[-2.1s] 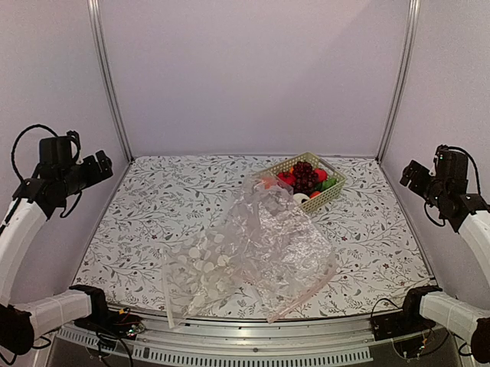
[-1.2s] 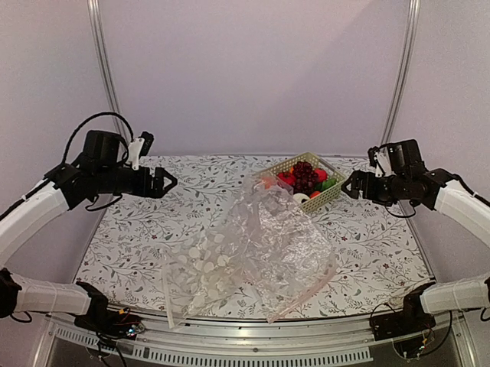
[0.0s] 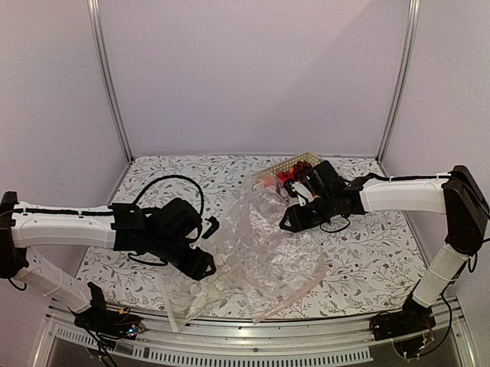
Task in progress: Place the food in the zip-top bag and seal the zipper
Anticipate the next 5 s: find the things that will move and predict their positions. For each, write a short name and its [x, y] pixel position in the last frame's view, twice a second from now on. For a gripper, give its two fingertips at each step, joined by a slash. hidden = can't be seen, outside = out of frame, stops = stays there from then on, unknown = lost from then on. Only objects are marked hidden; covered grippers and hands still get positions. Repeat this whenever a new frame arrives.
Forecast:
zip bag with white polka dots: [199, 277] [192, 270] [177, 226] [190, 214] [222, 230] [243, 245] [246, 247] [246, 246] [247, 245] [255, 228] [260, 197]
clear bag with pink zipper: [272, 246] [258, 243] [228, 229] [210, 227] stops
robot's left gripper: [199, 261]/[214, 271] [202, 268]/[203, 269] [175, 206]/[175, 206] [180, 201]/[180, 201] [228, 217]/[228, 217] [248, 224]/[264, 221] [201, 219]/[219, 213] [181, 225]/[196, 218] [176, 226]/[190, 219] [175, 222]/[190, 218] [167, 160]/[178, 171]
robot's right gripper: [281, 226]/[290, 224] [267, 221]/[271, 220] [238, 196]/[242, 196] [205, 191]/[224, 191] [264, 172]/[293, 171] [290, 208]/[318, 205] [288, 245]/[313, 242] [251, 271]/[278, 263] [257, 271]/[276, 265] [270, 261]/[270, 261] [278, 204]/[278, 204]

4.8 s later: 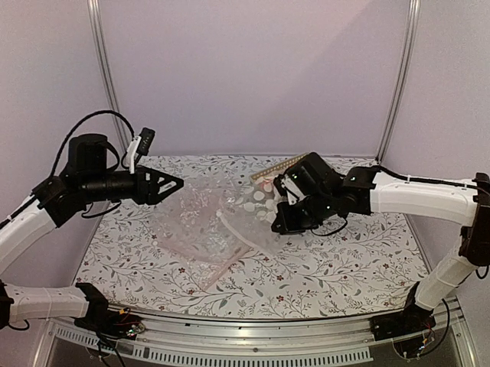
zip bag with white polka dots: [263, 210] [257, 182] [255, 181] [254, 182] [253, 183] [253, 183] [254, 183] [255, 185] [257, 190] [256, 209] [255, 234]
robot's left gripper: [170, 179]/[183, 183] [178, 173]/[188, 191] [190, 189]/[198, 221] [191, 177]/[200, 200] [189, 173]/[198, 193] [181, 173]/[192, 196] [195, 182]/[202, 200] [199, 185]/[204, 201] [204, 190]/[207, 198] [203, 195]/[203, 195] [204, 218]/[204, 218]
robot's right gripper: [273, 229]/[274, 229] [278, 196]/[278, 196] [280, 192]/[280, 192] [280, 192]/[280, 192] [279, 192]/[279, 192] [278, 191]/[278, 191] [279, 190]/[279, 190] [278, 190]/[278, 190] [277, 195]/[277, 195] [278, 183]/[284, 192] [303, 164]/[309, 174]

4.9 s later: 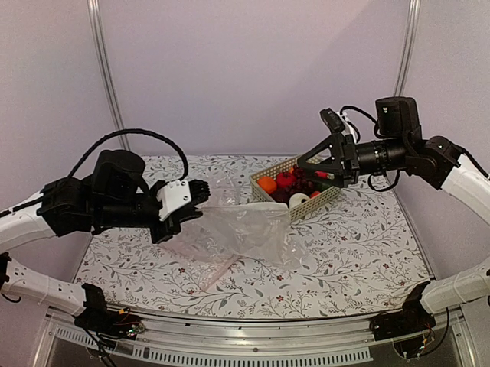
zip bag with white polka dots: [254, 233] [255, 234] [256, 241] [256, 242] [255, 238] [244, 211] [238, 196] [237, 192] [237, 191] [238, 193] [236, 205]
robot's left gripper: [200, 214]/[200, 214] [208, 229]/[208, 229] [208, 234]/[208, 234] [209, 233]/[209, 233] [207, 215]/[213, 234] [181, 188]/[198, 201] [185, 172]/[194, 179] [189, 170]/[193, 173] [190, 168]/[193, 171] [191, 167]/[192, 168] [197, 169]/[197, 169]
robot's right gripper: [299, 163]/[305, 175] [294, 190]/[301, 189] [281, 204]/[292, 197] [274, 215]/[281, 210] [275, 214]/[275, 214] [275, 189]/[275, 189] [279, 174]/[279, 174] [282, 168]/[282, 168] [282, 169]/[282, 169] [280, 174]/[280, 174] [279, 183]/[284, 184]

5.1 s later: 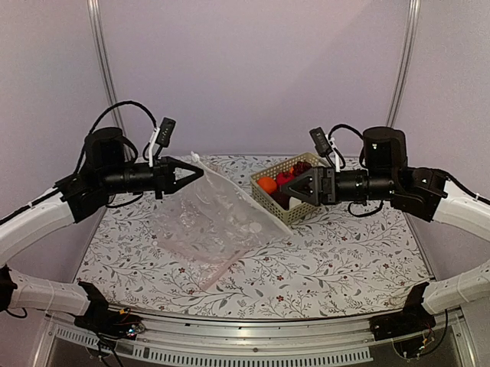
zip bag with white polka dots: [232, 213] [243, 235] [238, 245] [236, 248] [237, 248] [237, 248] [238, 247] [239, 246] [240, 244] [240, 243] [239, 240]
robot's left gripper: [202, 171]/[202, 171] [229, 187]/[229, 187] [230, 206]/[230, 206] [231, 205]/[231, 205] [232, 204]/[232, 204] [231, 204]/[231, 204] [231, 203]/[231, 203] [228, 201]/[231, 207] [228, 200]/[229, 205] stops
robot's right gripper: [282, 188]/[292, 188] [274, 179]/[290, 173] [234, 194]/[248, 189] [224, 195]/[236, 192] [223, 189]/[230, 188] [223, 193]/[229, 191] [227, 194]/[230, 193] stops

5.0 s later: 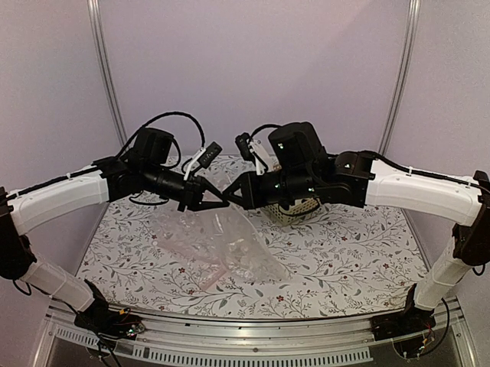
zip bag with white polka dots: [240, 240] [237, 236] [236, 233] [233, 231] [228, 225] [222, 218] [216, 210] [209, 203] [204, 198] [202, 195] [200, 194]
robot's left gripper: [228, 202]/[228, 202] [227, 198]/[227, 198] [224, 193]/[224, 193] [220, 189]/[220, 189] [214, 183]/[214, 183] [207, 176]/[207, 176] [198, 169]/[198, 169] [188, 163]/[188, 163] [180, 157]/[180, 157] [174, 155]/[174, 155] [168, 152]/[168, 152]
robot's right gripper: [225, 195]/[227, 195] [226, 195]/[228, 194] [227, 196]/[229, 195] [230, 199]/[232, 198] [232, 202]/[234, 201] stops

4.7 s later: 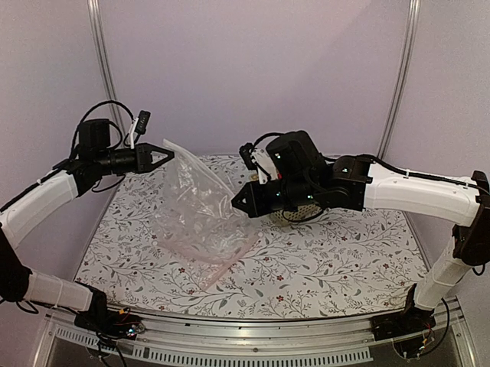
zip bag with white polka dots: [201, 195] [199, 194] [198, 193] [212, 209] [213, 215] [214, 218] [215, 220] [216, 220] [219, 217] [223, 213] [223, 212]
robot's left gripper: [172, 154]/[172, 154] [167, 151]/[167, 151] [169, 151]/[169, 151] [194, 168]/[194, 168] [202, 177]/[202, 177] [204, 180]/[204, 180] [206, 181]/[206, 181] [208, 183]/[208, 183] [201, 176]/[208, 182] [193, 160]/[204, 162] [227, 185]/[237, 183]
robot's right gripper: [233, 204]/[236, 204] [234, 205]/[236, 205] [230, 210]/[244, 207] [247, 196]/[275, 186] [238, 210]/[259, 200] [240, 212]/[253, 204] [240, 214]/[250, 207] [239, 214]/[245, 211] [242, 211]/[243, 211] [246, 206]/[246, 206] [243, 206]/[243, 206]

